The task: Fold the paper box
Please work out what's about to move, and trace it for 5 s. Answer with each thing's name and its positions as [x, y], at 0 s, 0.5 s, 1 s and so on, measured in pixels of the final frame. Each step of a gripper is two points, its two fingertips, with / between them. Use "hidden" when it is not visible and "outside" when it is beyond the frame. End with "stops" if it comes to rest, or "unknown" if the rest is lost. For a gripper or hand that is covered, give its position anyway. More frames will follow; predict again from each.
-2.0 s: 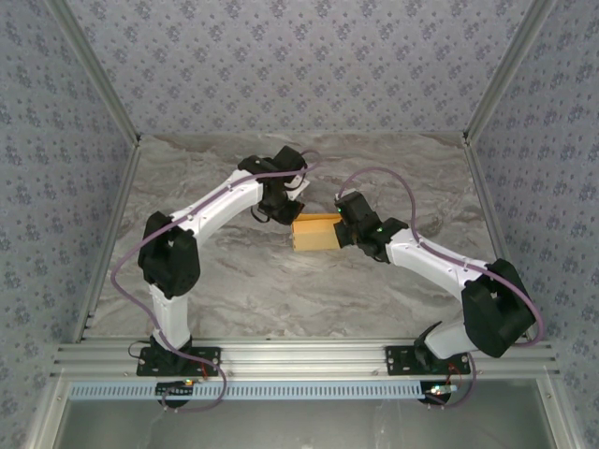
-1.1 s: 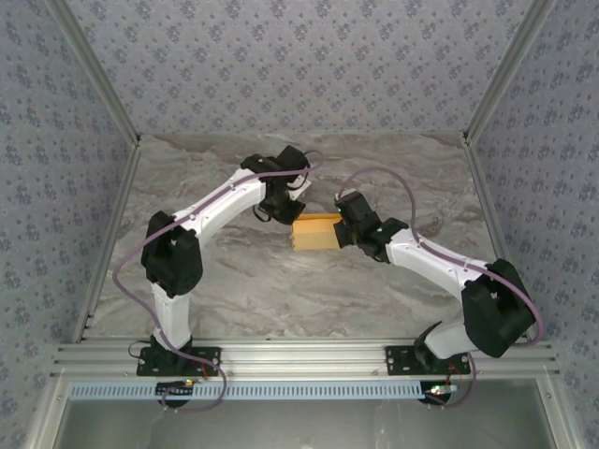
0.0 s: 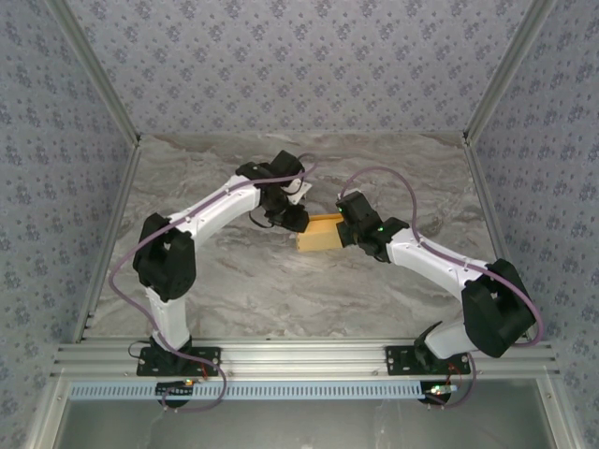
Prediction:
robot's left gripper: [295, 227]/[302, 229] [285, 215]/[299, 218] [285, 209]/[300, 209] [288, 215]/[301, 214] [288, 215]/[302, 215] [284, 217]/[300, 219] [292, 229]/[299, 231] [295, 226]/[299, 228] [297, 226]/[297, 226] stops

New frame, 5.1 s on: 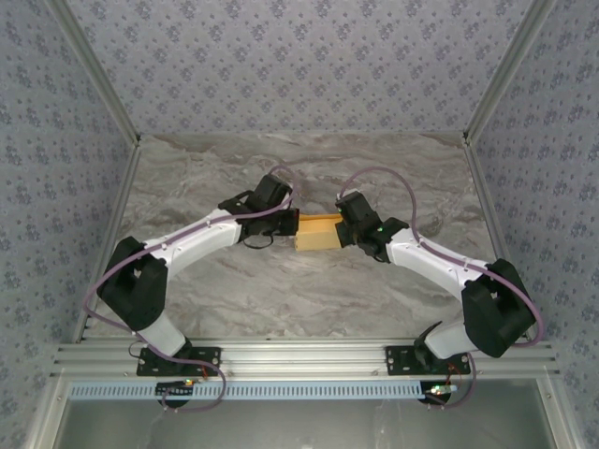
robot's left gripper: [294, 224]/[294, 224] [291, 227]/[291, 227] [292, 226]/[292, 226] [290, 228]/[292, 228] [281, 226]/[292, 227] [279, 207]/[295, 207] [284, 216]/[298, 215] [287, 221]/[299, 220] stops
robot's right gripper: [351, 225]/[351, 224] [349, 225]/[350, 225] [349, 225]/[349, 225] [349, 225]/[350, 225] [349, 225]/[350, 225] [349, 225]/[350, 225] [349, 225]/[350, 225] [349, 225]/[350, 225] [348, 226]/[353, 225] [345, 227]/[357, 223] [344, 215]/[359, 211]

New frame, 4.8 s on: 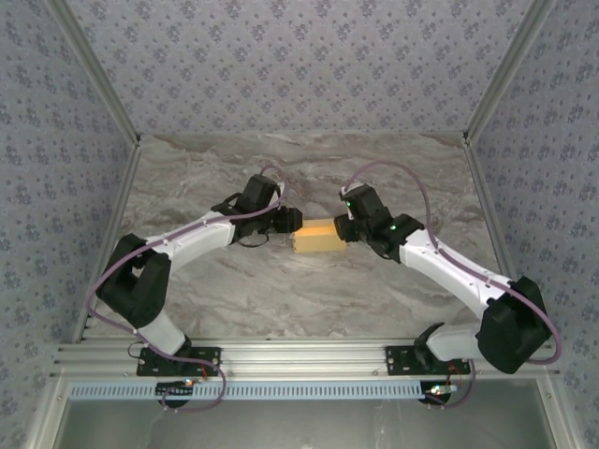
orange paper box: [319, 236] [321, 236] [321, 237] [321, 237] [321, 237] [321, 238] [322, 237] [322, 236] [321, 232] [319, 223] [318, 213]
robot's left gripper: [288, 222]/[300, 221] [288, 222]/[300, 222] [289, 225]/[301, 225] [288, 226]/[304, 225] [287, 233]/[300, 232] [291, 232]/[301, 231] [291, 232]/[301, 231] [292, 233]/[301, 232] [293, 233]/[304, 231] [292, 222]/[303, 220] [289, 211]/[300, 209]
robot's right gripper: [342, 222]/[357, 218] [344, 216]/[357, 214] [344, 222]/[356, 220] [343, 222]/[354, 221] [343, 223]/[354, 221] [343, 226]/[355, 226] [345, 230]/[352, 231] [347, 228]/[350, 229] [343, 227]/[351, 229] [342, 212]/[348, 214] [338, 203]/[344, 204]

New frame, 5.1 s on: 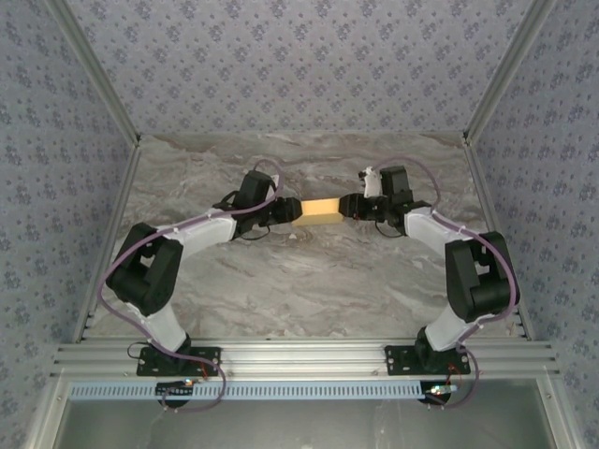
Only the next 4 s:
orange paper box: [317, 211] [317, 221] [316, 229] stops
robot's left gripper: [289, 212]/[300, 209] [290, 235]/[303, 234] [282, 236]/[299, 235] [223, 212]/[256, 212] [156, 217]/[191, 207] [159, 228]/[190, 219] [168, 221]/[199, 217] stops
robot's right gripper: [337, 205]/[344, 206] [337, 231]/[345, 231] [343, 238]/[356, 239] [365, 207]/[399, 204] [409, 207]/[445, 213] [408, 219]/[441, 224] [405, 217]/[438, 221] stops

